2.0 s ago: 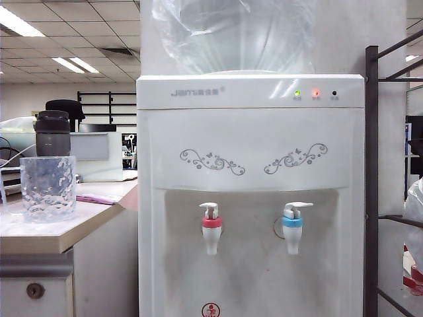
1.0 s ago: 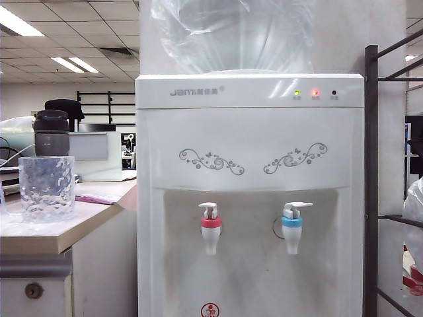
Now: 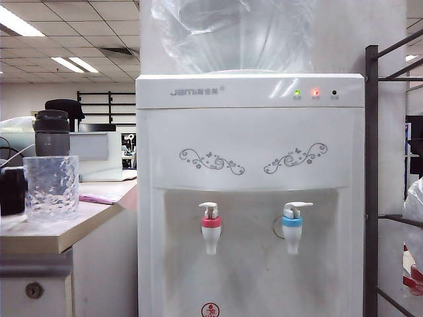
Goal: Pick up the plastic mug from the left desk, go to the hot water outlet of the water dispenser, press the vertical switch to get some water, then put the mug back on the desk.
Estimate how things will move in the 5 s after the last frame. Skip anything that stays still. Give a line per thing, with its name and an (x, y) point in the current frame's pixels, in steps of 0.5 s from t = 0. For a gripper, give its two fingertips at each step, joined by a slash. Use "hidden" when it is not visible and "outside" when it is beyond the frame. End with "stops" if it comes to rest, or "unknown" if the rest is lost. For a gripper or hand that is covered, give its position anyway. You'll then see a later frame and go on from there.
clear textured plastic mug: (48, 189) (49, 189) (42, 189) (45, 189) (46, 189) (28, 193) (7, 188) (56, 173) (139, 167) (194, 175) (223, 242)
robot's left gripper: outside/(9, 194) outside/(17, 201) outside/(1, 199) (2, 199)/(6, 199) (2, 199)/(6, 199) outside outside outside (93, 174)/(97, 173) (153, 181)/(157, 180) (179, 230)/(183, 229)

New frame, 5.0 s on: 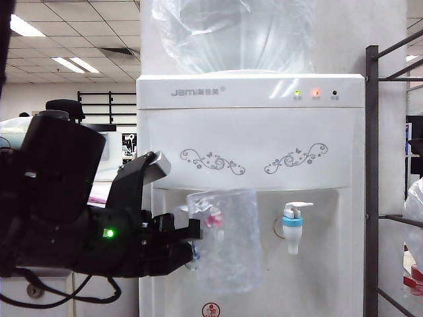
clear textured plastic mug: (223, 242) (215, 244) (203, 243) (212, 220) (207, 237) (209, 230) (209, 230) (213, 248) (212, 285) (209, 298) (205, 294)
robot's left gripper: (180, 226)/(184, 226) (172, 249)/(176, 249) (157, 240)/(161, 240) (165, 228)/(169, 227) (162, 237)/(165, 237) (165, 235)/(168, 235) (165, 235)/(168, 235) (164, 235)/(168, 235) (157, 280)/(160, 283) (163, 286)/(167, 288) (157, 291)/(163, 290)

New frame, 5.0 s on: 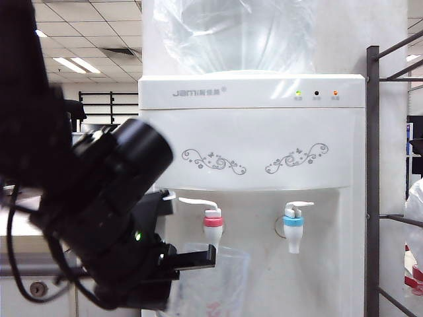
clear textured plastic mug: (205, 293) (205, 297) (207, 295) (207, 296) (212, 301) (205, 310) (200, 284) stops
white lever of the red hot water tap: (203, 205) (202, 205) (202, 205) (202, 205) (202, 205) (204, 205) (213, 200) stops
robot's left gripper: (152, 293)/(157, 293) (136, 300)/(142, 300) (134, 310)/(140, 309) outside outside (136, 313)/(142, 313) (139, 272)/(144, 272) (148, 253)/(154, 254) stops

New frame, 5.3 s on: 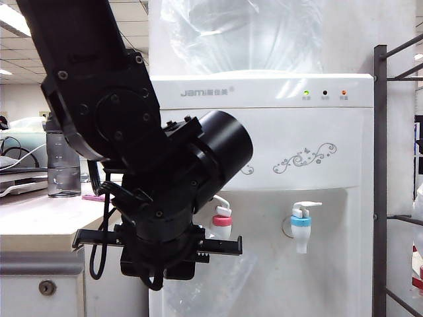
clear textured plastic mug: (202, 284) (217, 272) (216, 280) (215, 277) (217, 188) (177, 53) (85, 35) (53, 80) (30, 135) (25, 179) (25, 188)
white lever of the red hot water tap: (216, 199) (210, 203) (207, 205) (206, 205) hidden (206, 205) stops
robot's left gripper: (151, 252)/(157, 253) (166, 258)/(171, 258) (160, 271)/(166, 272) (128, 284)/(134, 286) (164, 187)/(169, 187) (126, 72)/(132, 72) (22, 23)/(27, 24) outside outside outside outside

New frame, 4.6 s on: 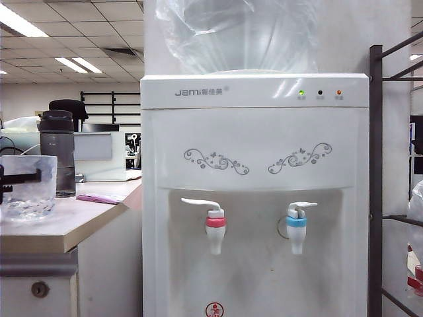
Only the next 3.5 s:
clear textured plastic mug: (26, 188) (25, 188) (41, 188) (46, 187) stops
robot's left gripper: outside outside outside outside/(8, 201) outside outside outside outside

